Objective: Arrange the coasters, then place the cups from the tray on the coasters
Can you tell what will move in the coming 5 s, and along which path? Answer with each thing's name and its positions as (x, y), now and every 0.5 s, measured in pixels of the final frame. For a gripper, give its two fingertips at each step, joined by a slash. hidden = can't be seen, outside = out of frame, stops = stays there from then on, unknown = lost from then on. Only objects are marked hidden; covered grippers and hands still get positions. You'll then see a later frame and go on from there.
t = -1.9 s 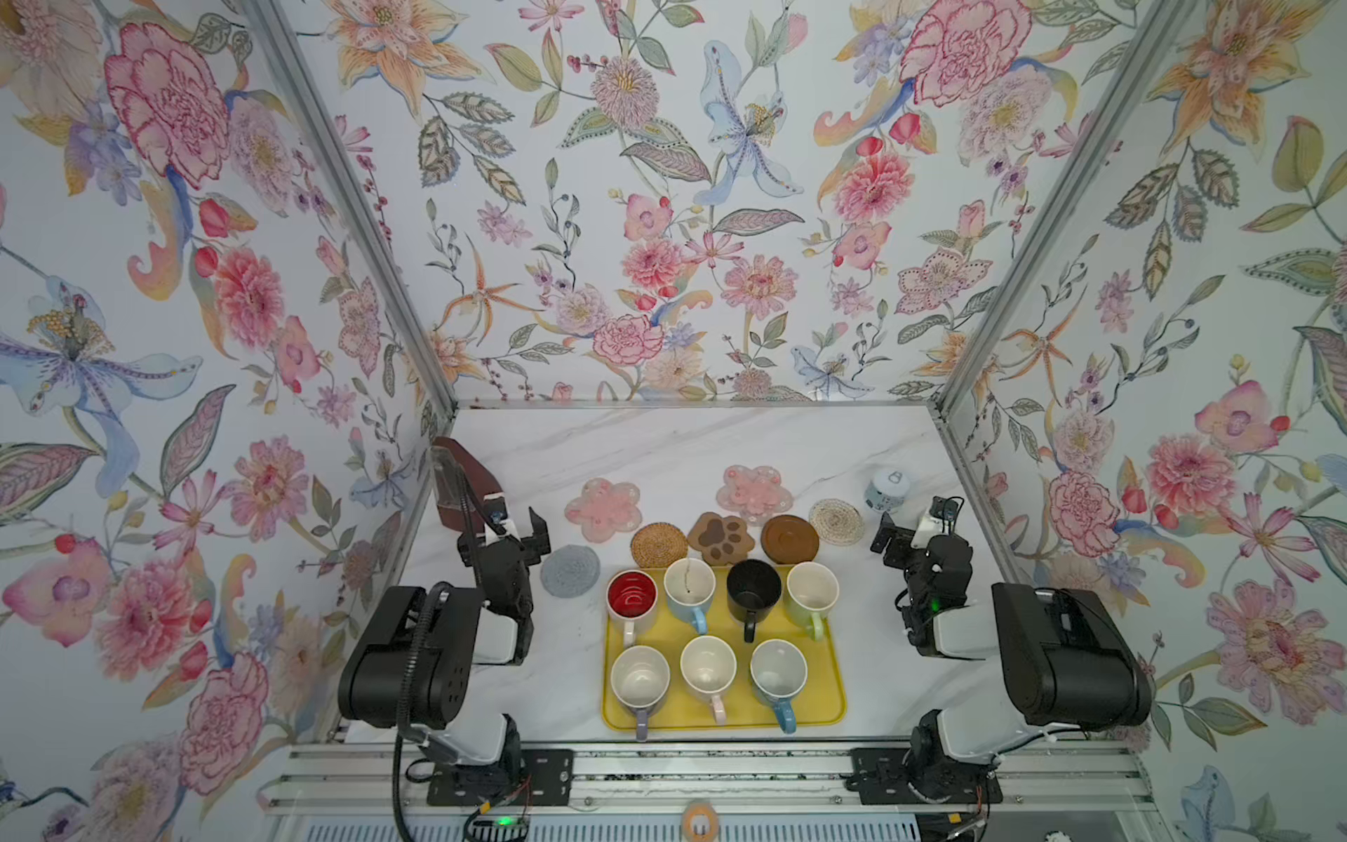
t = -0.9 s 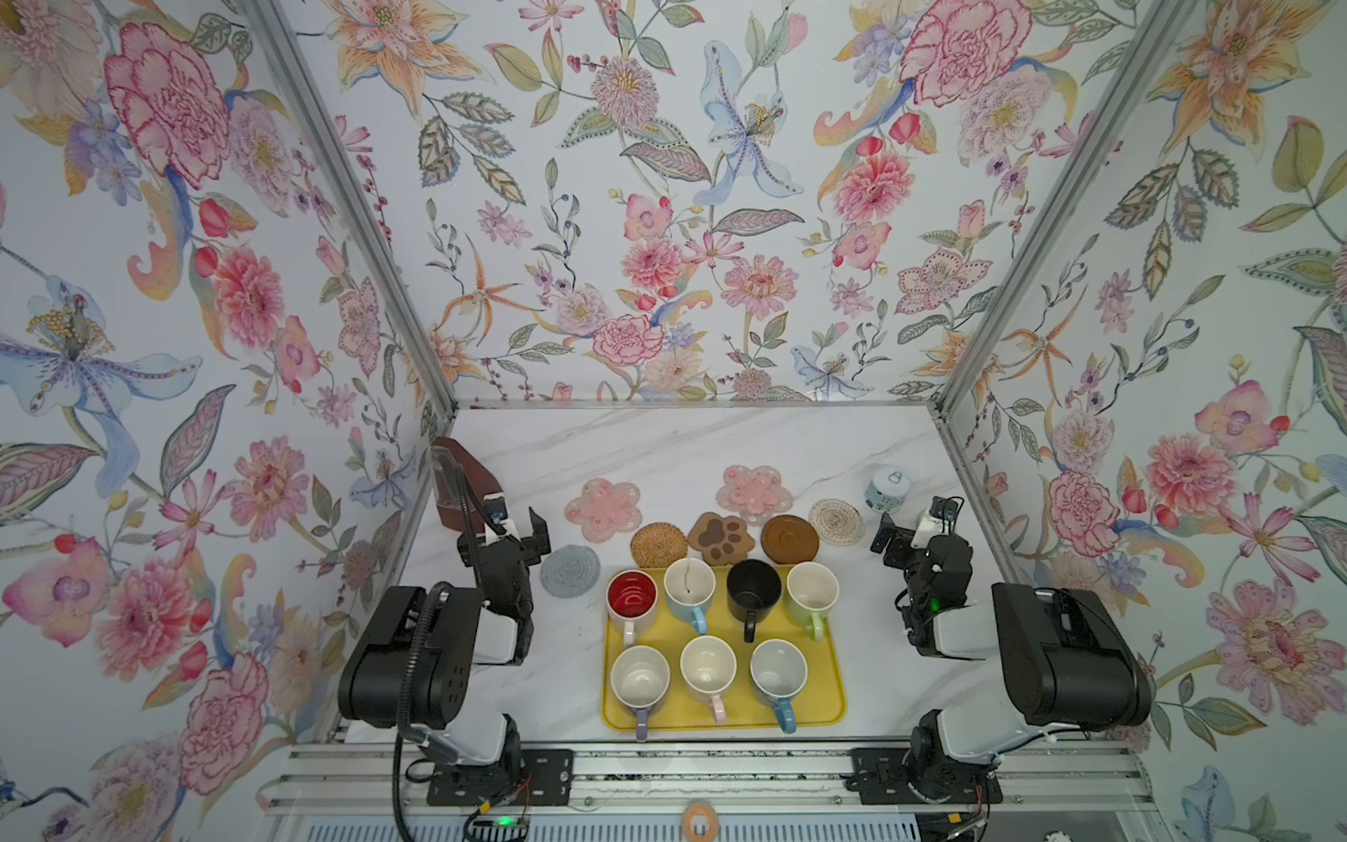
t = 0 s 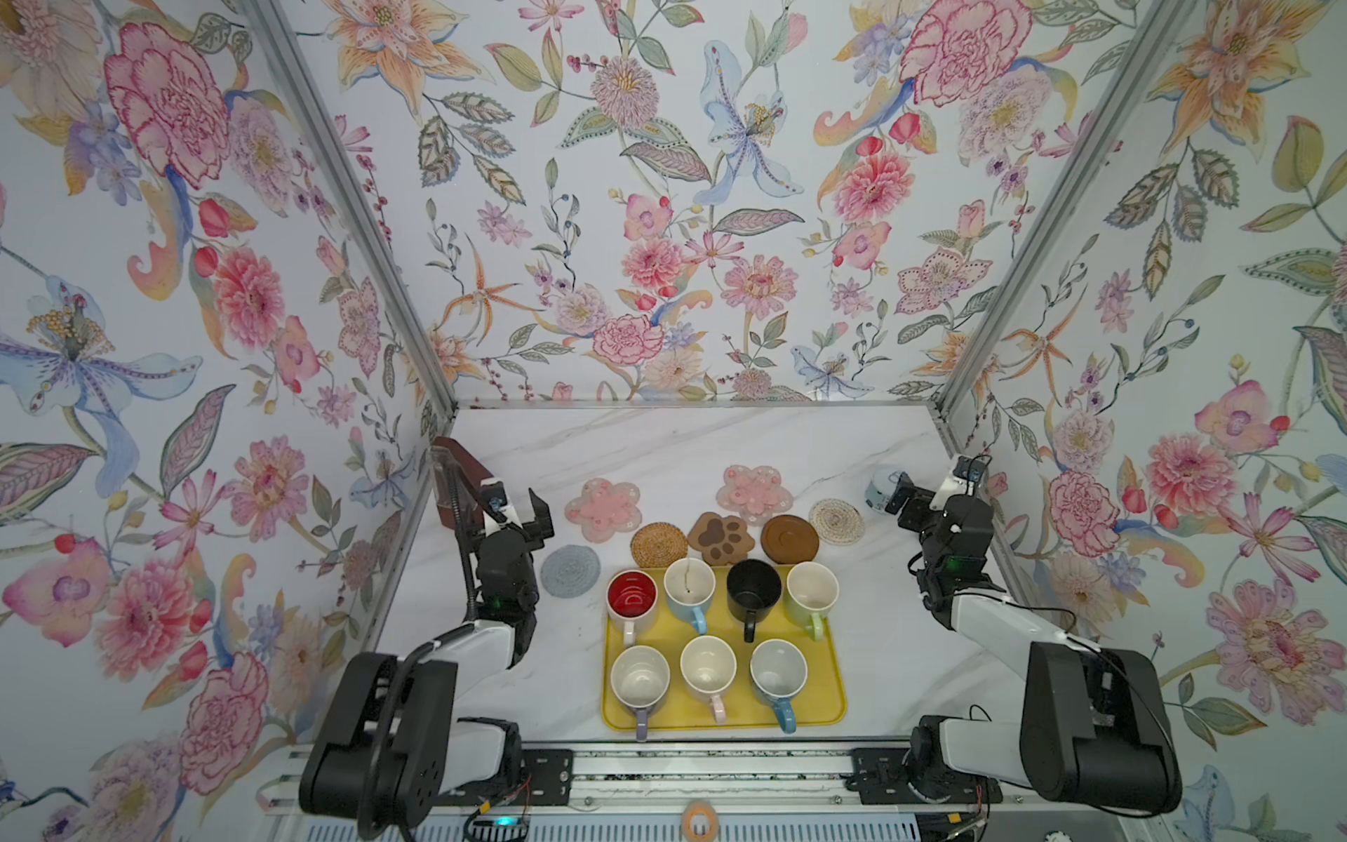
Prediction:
left gripper: (467, 495)/(530, 488) (444, 465)/(505, 459) (468, 473)/(499, 464) (485, 480)/(496, 471) (490, 481)/(498, 474) stops
right gripper: (901, 476)/(962, 480) (884, 444)/(911, 448) (809, 469)/(823, 468) (758, 486)/(763, 481) (751, 493)/(755, 486) (745, 490)/(749, 484) (746, 490)/(750, 484) (749, 492)/(753, 486) (743, 490)/(749, 484) stops

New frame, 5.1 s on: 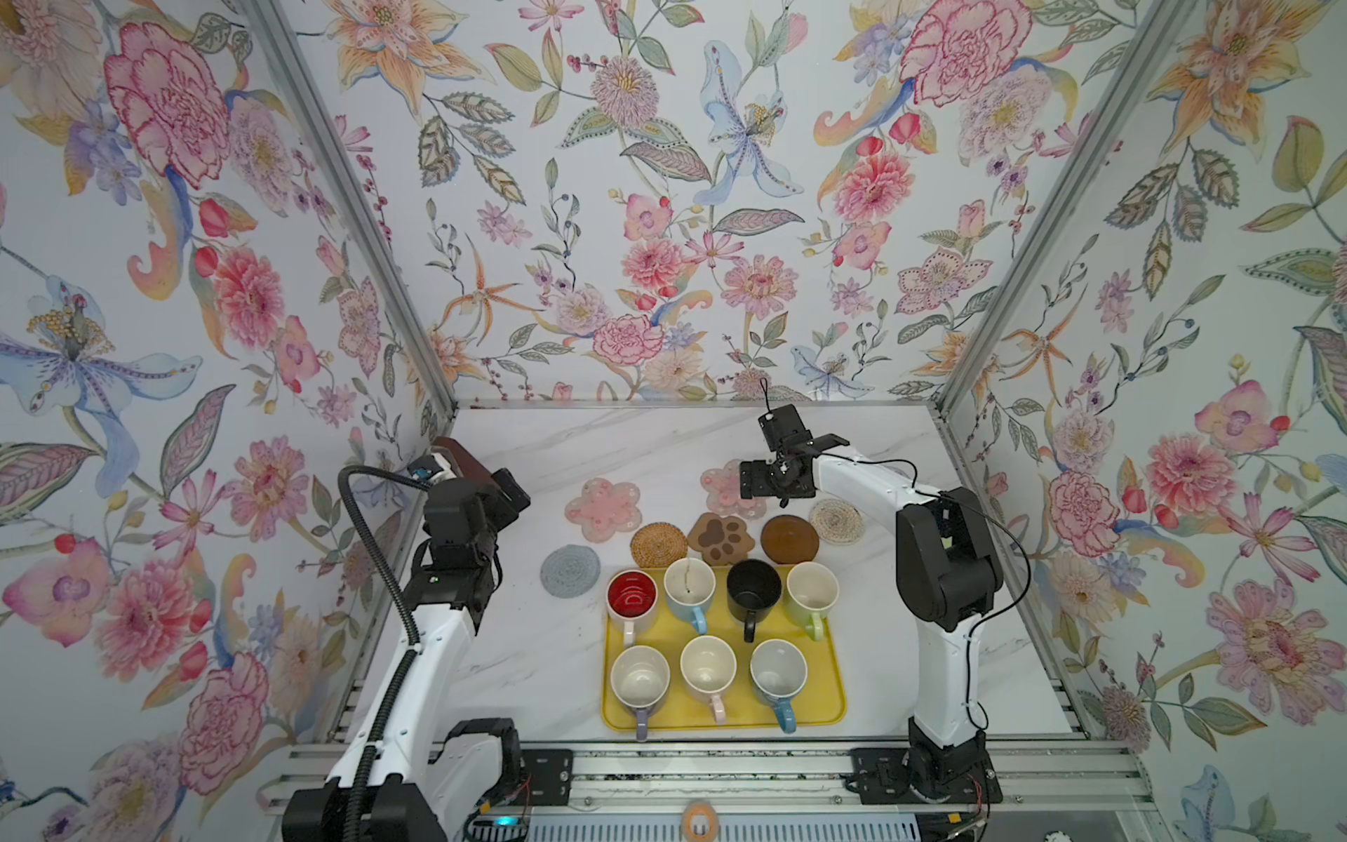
pink flower-shaped coaster: (737, 490) (737, 488) (737, 486) (737, 486) (730, 480) (727, 475) stops
left gripper: (497, 474)/(505, 467) (497, 472)/(505, 465) (497, 472)/(505, 465) (497, 472)/(505, 465) (501, 472)/(509, 465) (509, 472)/(517, 465) (517, 472)/(525, 465) (536, 475)/(545, 469) (564, 480)/(572, 475) (587, 490)/(596, 486) (598, 504)/(606, 500)
right gripper: (741, 484)/(745, 478) (735, 503)/(737, 495) (730, 507)/(732, 499) (728, 501)/(730, 493) (724, 493)/(726, 484) (720, 488)/(723, 480) (717, 484)/(719, 475) (719, 472)/(721, 464) (724, 456)/(726, 448) (749, 445)/(751, 437) (790, 458)/(793, 452)

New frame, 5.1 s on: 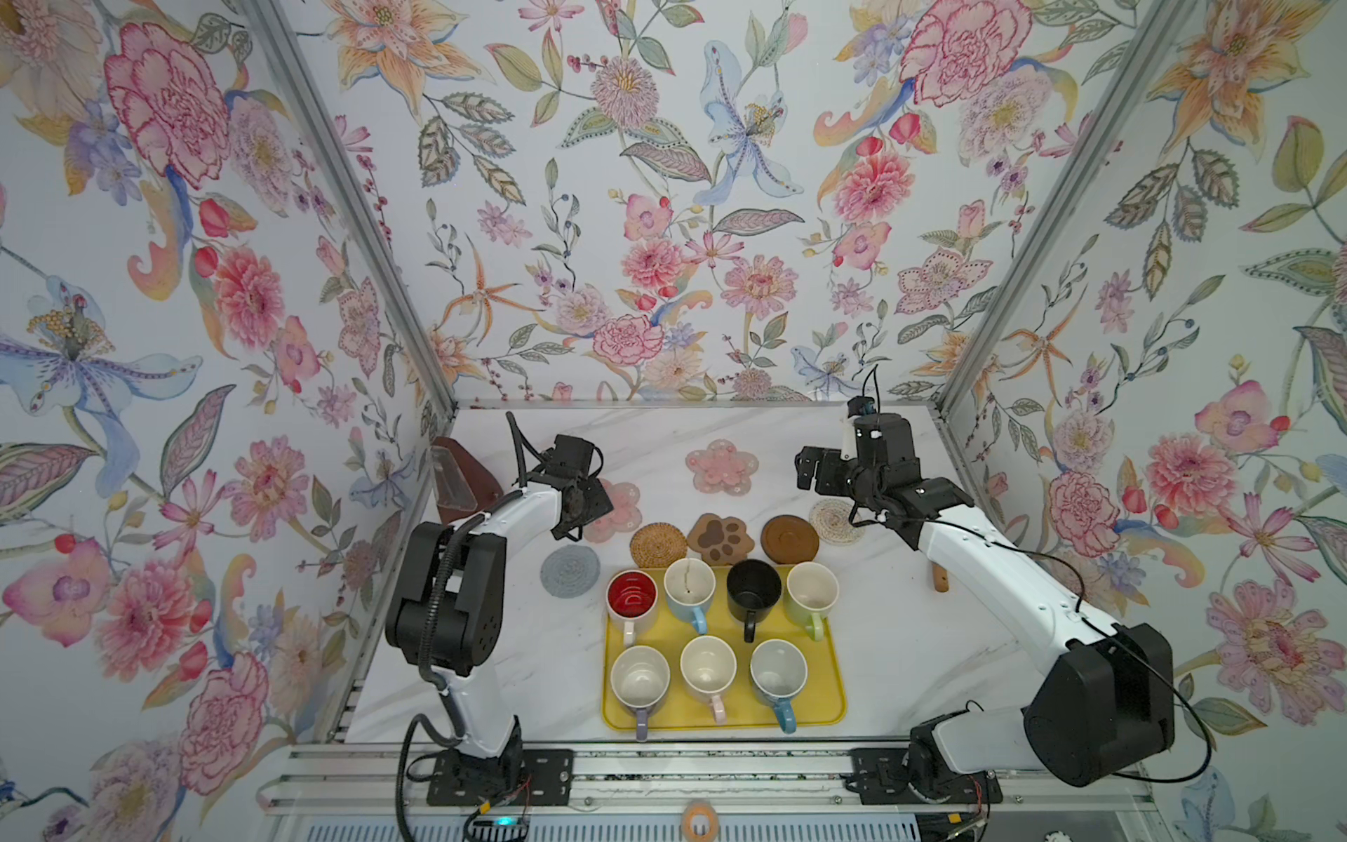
pink flower-shaped coaster: (604, 507) (604, 507) (604, 507) (615, 501) (625, 494) (633, 488) (633, 488) stops
left gripper: (600, 507)/(608, 503) (612, 518)/(621, 514) (615, 518)/(623, 514) (621, 503)/(629, 499) (627, 488)/(635, 484) (633, 478)/(641, 474) (640, 489)/(648, 485) (647, 500)/(655, 496) (653, 507)/(662, 503) (658, 497)/(667, 493) (663, 486)/(672, 482)
right gripper: (798, 461)/(802, 455) (804, 465)/(808, 459) (804, 465)/(808, 459) (806, 469)/(810, 463) (809, 473)/(813, 466) (811, 476)/(815, 469) (812, 476)/(816, 469) stops

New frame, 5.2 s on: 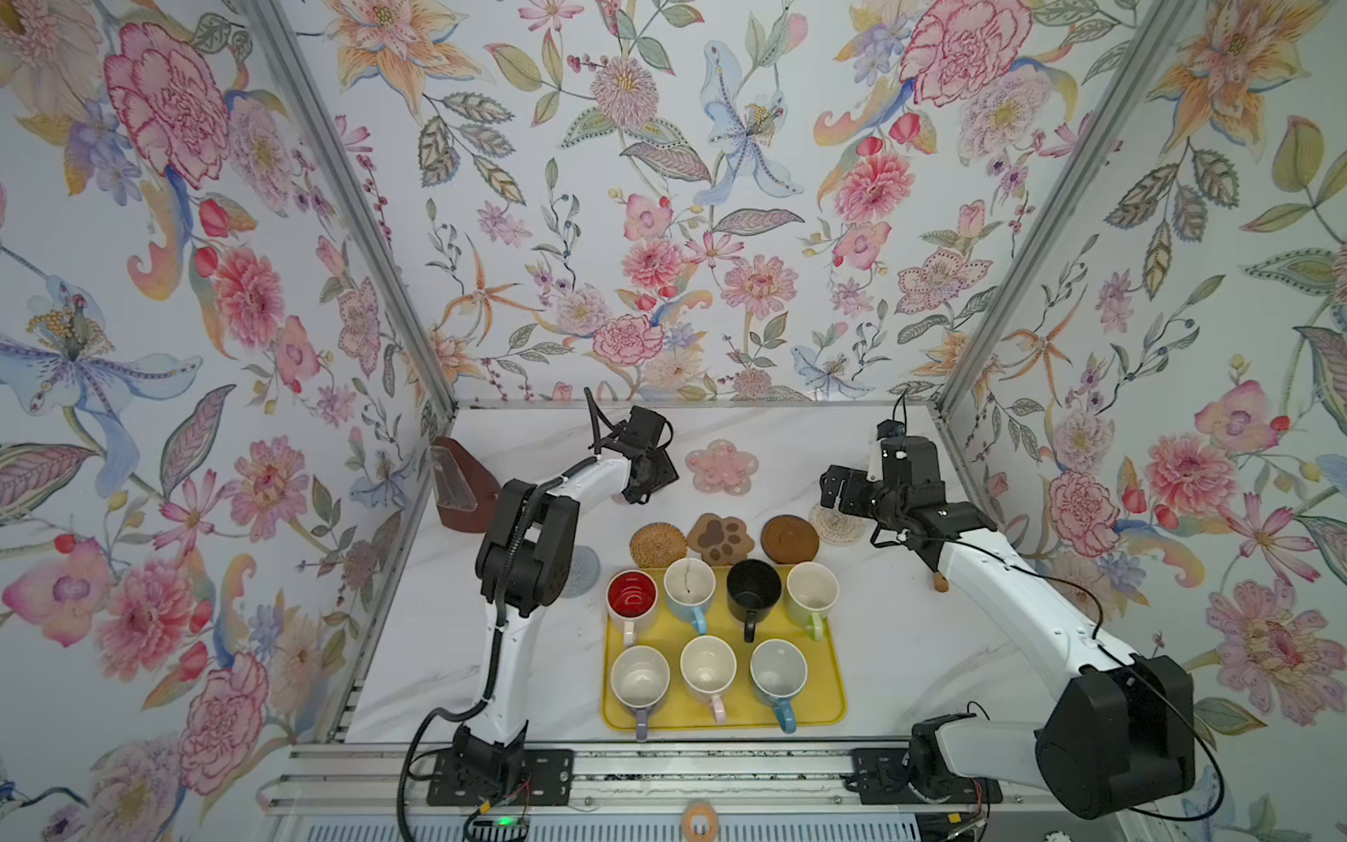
left gripper: (665, 482)/(673, 478) (628, 473)/(637, 469) (607, 468)/(615, 464) (608, 471)/(617, 467) (610, 473)/(618, 469) (614, 471)/(622, 467) (618, 468)/(626, 464) (622, 465)/(630, 461) (626, 463)/(634, 458) (625, 453)/(633, 448) (602, 411)/(610, 407)

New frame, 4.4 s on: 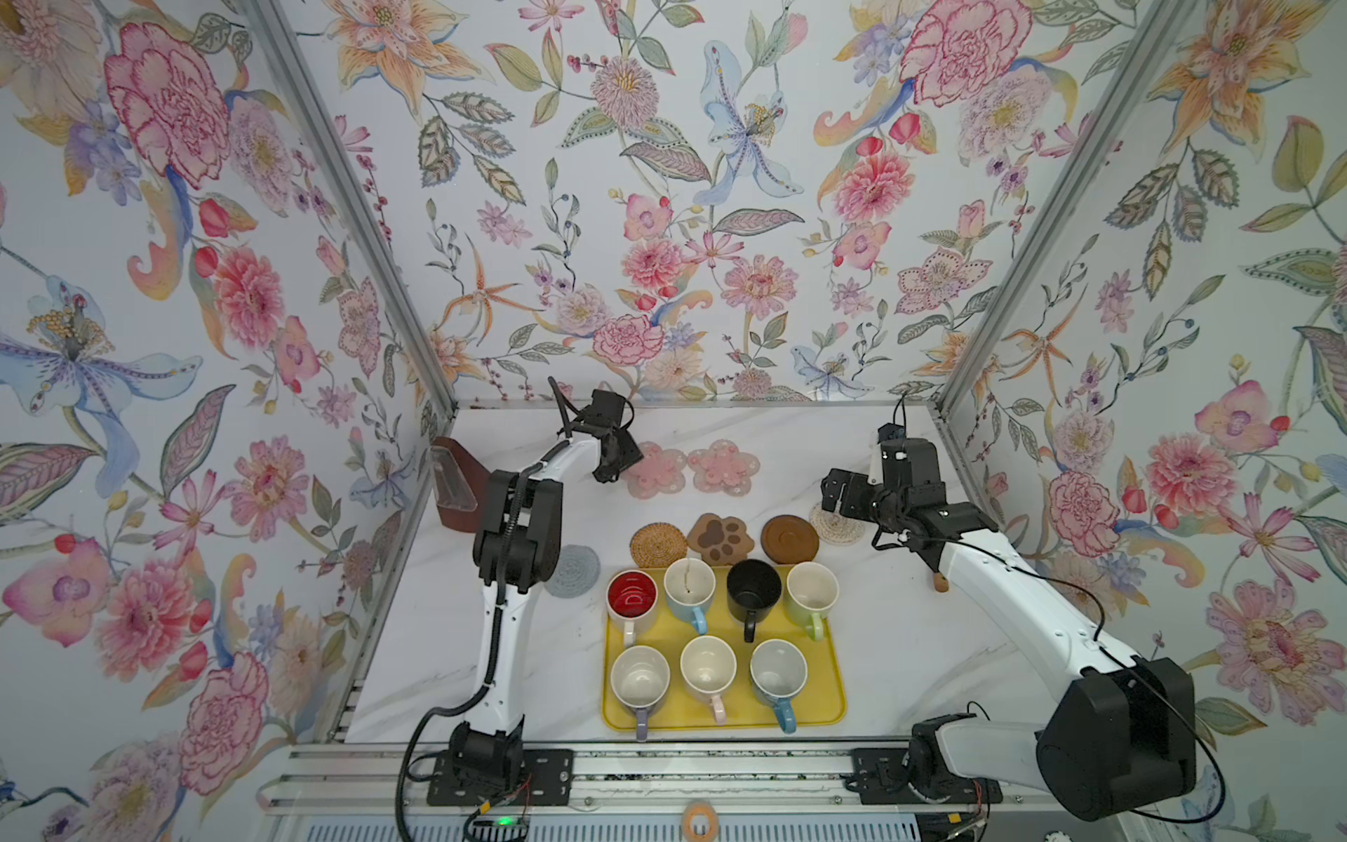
cream woven round coaster: (836, 520) (836, 520) (836, 520) (836, 520) (836, 520) (834, 518) (829, 507) (821, 495) (810, 480) (794, 469) (789, 467)
left gripper: (629, 461)/(638, 457) (606, 419)/(615, 415) (577, 457)/(586, 452) (563, 483)/(571, 479) (553, 489)/(561, 485) (545, 496)/(553, 492) (544, 502)/(552, 497) (542, 507)/(550, 503) stops
right gripper: (823, 482)/(827, 476) (824, 486)/(829, 480) (827, 493)/(831, 487) (824, 502)/(828, 496) (820, 512)/(824, 506) (815, 518)/(820, 512) (810, 507)/(814, 501) (802, 495)/(806, 489) (791, 480)/(796, 474) (777, 471)/(782, 464) (774, 466)/(778, 460)

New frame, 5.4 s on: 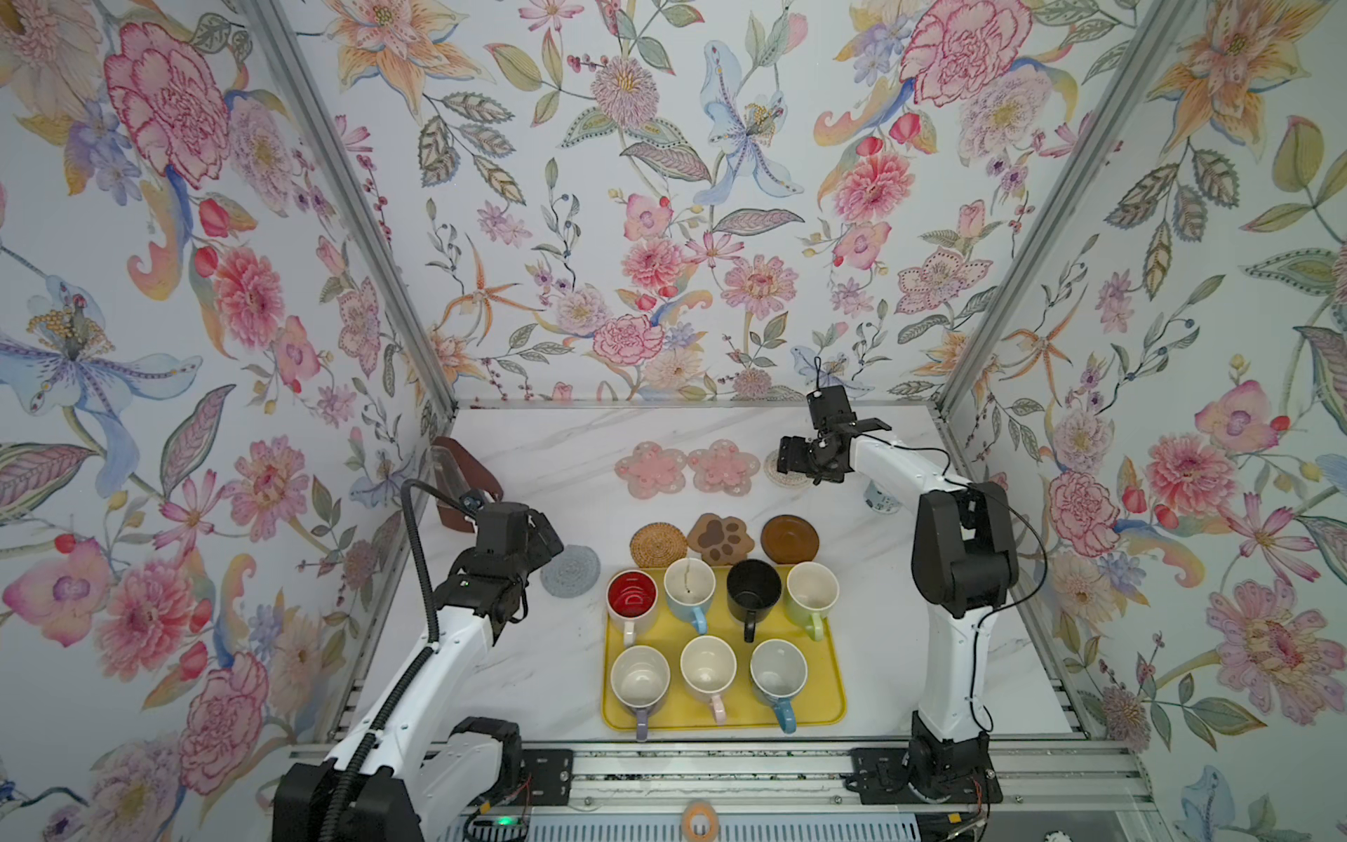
blue-grey round coaster: (570, 570) (570, 570) (570, 570) (570, 570) (573, 562) (574, 546) (576, 522) (581, 507) stops
left gripper: (541, 522)/(549, 518) (555, 543)/(563, 539) (567, 562)/(576, 558) (584, 567)/(592, 563) (590, 561)/(598, 557) (591, 546)/(599, 541) (592, 521)/(600, 517) (589, 505)/(598, 500) (574, 497)/(582, 493) (558, 490)/(566, 486) (556, 493)/(564, 488)
right gripper: (779, 461)/(783, 455) (807, 486)/(811, 479) (815, 486)/(819, 480) (816, 486)/(821, 480) (823, 493)/(827, 487) (827, 503)/(831, 497) (829, 509)/(833, 503) (826, 510)/(830, 503) (813, 511)/(817, 504) (800, 512)/(804, 505) (794, 520)/(798, 514)

